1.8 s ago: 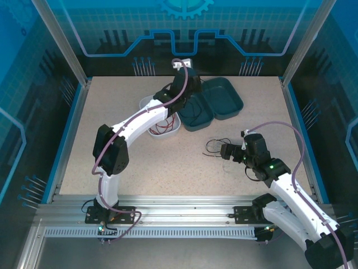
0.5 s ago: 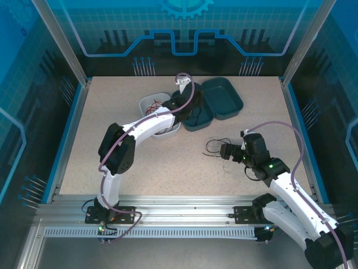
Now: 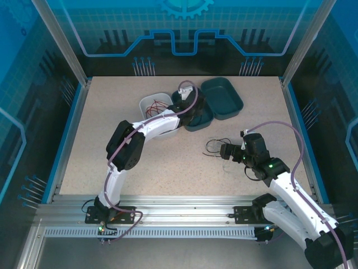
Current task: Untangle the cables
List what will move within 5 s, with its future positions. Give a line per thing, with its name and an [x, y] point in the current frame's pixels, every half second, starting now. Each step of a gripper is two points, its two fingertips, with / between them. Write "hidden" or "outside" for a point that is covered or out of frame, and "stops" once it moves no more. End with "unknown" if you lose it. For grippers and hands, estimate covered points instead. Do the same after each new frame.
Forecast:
black cable: [217, 147] [217, 147] [217, 147] [217, 147] [217, 147] [216, 145] [214, 140] [212, 135] [208, 135] [204, 136] [205, 135]
white cable: [218, 147] [218, 147] [218, 147] [218, 147] [218, 147] [217, 146] [214, 144] [211, 141] [208, 144] [204, 148] [199, 148]
white cable: [223, 155] [223, 155] [223, 155] [223, 155] [223, 155] [220, 155] [214, 153] [208, 152] [205, 153] [203, 155] [201, 155]
white cable: [216, 146] [216, 146] [216, 146] [216, 146] [216, 146] [215, 145] [213, 144] [211, 143] [208, 146] [205, 150] [201, 150]
robot's left gripper: [193, 106]/[193, 106] [191, 111]/[200, 110] [189, 106]/[207, 105] [172, 113]/[192, 112] [153, 130]/[173, 131] [142, 138]/[162, 137] [140, 139]/[160, 137] [143, 138]/[162, 137] [164, 133]/[180, 138] [185, 137]/[198, 142] [180, 136]/[187, 136]
robot's right gripper: [224, 148]/[243, 150] [225, 148]/[244, 150] [227, 149]/[246, 152] [232, 148]/[248, 151] [232, 142]/[240, 144] [228, 141]/[233, 142] [228, 141]/[229, 141] [224, 130]/[225, 130] [218, 124]/[218, 124] [213, 127]/[213, 127] [218, 125]/[218, 125]

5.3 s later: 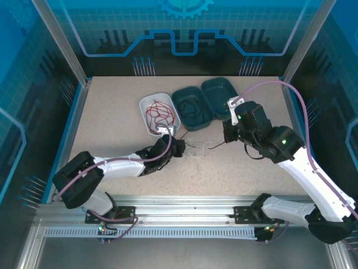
black cable: [205, 134] [213, 128] [216, 123] [214, 124] [214, 122] [235, 112] [218, 109] [199, 101] [197, 103] [195, 105] [193, 107]
white cable: [196, 149] [196, 150] [201, 150] [204, 148] [203, 146] [200, 146] [198, 151] [185, 152] [184, 153] stops
white cable: [199, 155] [199, 156] [202, 156] [204, 156] [204, 155] [202, 155] [200, 157] [191, 161] stops
white cable: [199, 150] [197, 151] [204, 150] [206, 150] [206, 149] [204, 149] [201, 152] [190, 155] stops
robot's left gripper: [177, 142]/[182, 142] [177, 147]/[180, 147] [180, 149]/[190, 150] [195, 142]/[205, 150] [201, 137]/[204, 139] [194, 141]/[196, 142] [180, 141]/[194, 147] [162, 141]/[178, 146] [163, 146]/[172, 147] stops
robot's right gripper: [226, 122]/[226, 122] [232, 119]/[232, 119] [234, 114]/[234, 114] [227, 113]/[227, 113] [229, 111]/[229, 111] [258, 102]/[258, 102] [235, 93]/[235, 93] [211, 85]/[211, 85] [202, 68]/[202, 68] [197, 76]/[197, 76] [207, 97]/[207, 97]

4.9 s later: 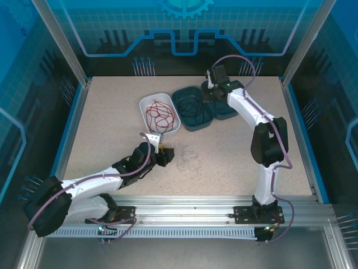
white cable: [181, 154] [182, 153] [182, 153] [182, 153] [183, 151] [183, 148] [184, 147] [184, 146] [186, 144] [191, 141] [192, 140]
robot's left gripper: [164, 147]/[172, 149] [165, 145]/[174, 147] [165, 145]/[174, 147] [165, 145]/[174, 147] [168, 144]/[175, 145] [172, 141]/[177, 142] [173, 140]/[178, 141] [173, 140]/[178, 141] [166, 139]/[173, 140] [171, 140]/[180, 147] [178, 138]/[185, 143]
robot's right gripper: [206, 96]/[206, 96] [208, 99]/[208, 99] [202, 111]/[202, 111] [200, 108]/[205, 106] [204, 111]/[210, 109] [193, 139]/[198, 139] [182, 141]/[186, 142] [181, 144]/[181, 144] [193, 138]/[193, 138] [199, 133]/[199, 133] [197, 134]/[197, 134]

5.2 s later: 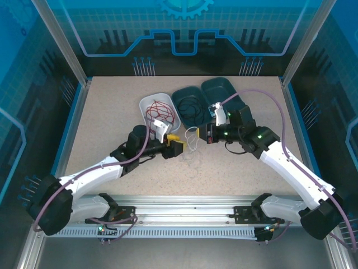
white cable: [192, 140] [196, 131] [202, 118] [209, 106] [221, 91] [238, 85] [260, 70] [247, 74] [235, 79] [226, 83] [226, 88]
white cable: [191, 160] [192, 159] [195, 157] [196, 156] [194, 155] [187, 156] [184, 157] stops
white cable: [190, 154] [192, 153] [196, 152] [197, 148] [195, 144] [186, 146] [183, 147] stops
robot's left gripper: [179, 139]/[186, 144] [184, 141]/[191, 146] [187, 151]/[193, 152] [189, 151]/[193, 153] [188, 151]/[190, 151] [182, 153]/[184, 153] [176, 148]/[186, 150] [164, 142]/[180, 146] [154, 140]/[170, 144] stops
robot's right gripper: [198, 132]/[198, 132] [202, 120]/[202, 120] [210, 93]/[210, 93] [224, 65]/[224, 65] [244, 36]/[244, 36] [277, 28]/[277, 28] [275, 32]/[275, 32] [254, 23]/[254, 23] [242, 18]/[242, 18] [236, 47]/[236, 47] [240, 56]/[240, 56]

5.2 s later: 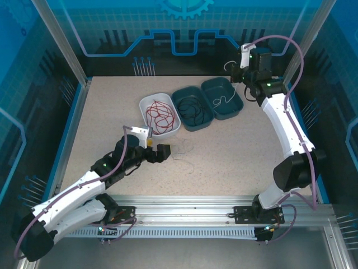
white cable: [227, 91] [221, 94] [216, 98] [218, 101] stops
white cable: [183, 157] [183, 157] [183, 157] [183, 157] [183, 157] [183, 157] [183, 157] [182, 152] [184, 138] [199, 121] [218, 107]
robot's left gripper: [152, 142]/[169, 146] [152, 142]/[169, 146] [152, 144]/[169, 147] [152, 143]/[169, 147] [148, 142]/[166, 144] [146, 147]/[164, 145] [142, 150]/[160, 146] [141, 150]/[158, 146] [146, 150]/[163, 146] [150, 149]/[166, 146] [150, 150]/[166, 147]
robot's right gripper: [236, 67]/[236, 67] [231, 81]/[231, 81] [218, 82]/[219, 82] [219, 93]/[224, 92] [210, 114]/[219, 112] [190, 145]/[202, 142] [175, 152]/[183, 149] [176, 151]/[176, 151] [181, 134]/[181, 134] [202, 124]/[202, 124] [223, 104]/[224, 104]

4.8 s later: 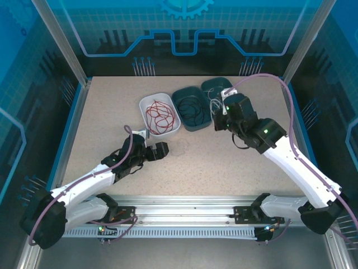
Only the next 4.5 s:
white cable: [216, 110] [222, 102] [222, 101] [221, 102] [221, 103] [220, 103] [219, 103] hidden hidden hidden
white cable: [178, 147] [178, 147] [178, 147] [178, 147] [178, 147] [178, 147] [178, 147] [183, 137] [190, 124] [196, 111]
robot's left gripper: [150, 150]/[166, 147] [150, 150]/[166, 147] [148, 151]/[165, 148] [147, 151]/[164, 148] [147, 151]/[164, 149] [147, 151]/[163, 148] [143, 150]/[161, 146] stops
robot's right gripper: [219, 112]/[219, 112] [226, 94]/[226, 94] [219, 94]/[219, 94] [220, 98]/[220, 98] [222, 95]/[227, 94] [219, 102]/[227, 101] [198, 140]/[207, 138] [187, 149]/[194, 148] [188, 141]/[188, 141] [203, 111]/[203, 111]

